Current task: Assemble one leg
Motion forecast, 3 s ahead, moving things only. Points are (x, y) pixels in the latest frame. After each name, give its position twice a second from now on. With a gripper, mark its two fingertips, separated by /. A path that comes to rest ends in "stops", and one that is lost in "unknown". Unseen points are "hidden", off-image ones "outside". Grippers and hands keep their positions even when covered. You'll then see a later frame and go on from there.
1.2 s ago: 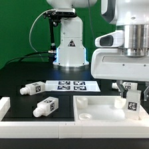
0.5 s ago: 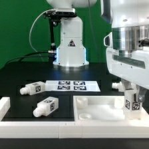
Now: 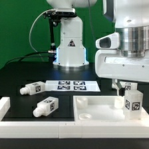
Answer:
gripper: (124, 96)/outside (120, 98)/(148, 97) (125, 100)/(143, 99) (127, 99)/(140, 100) (129, 97)/(137, 101) (132, 97)/(134, 101) (133, 97)/(133, 102)

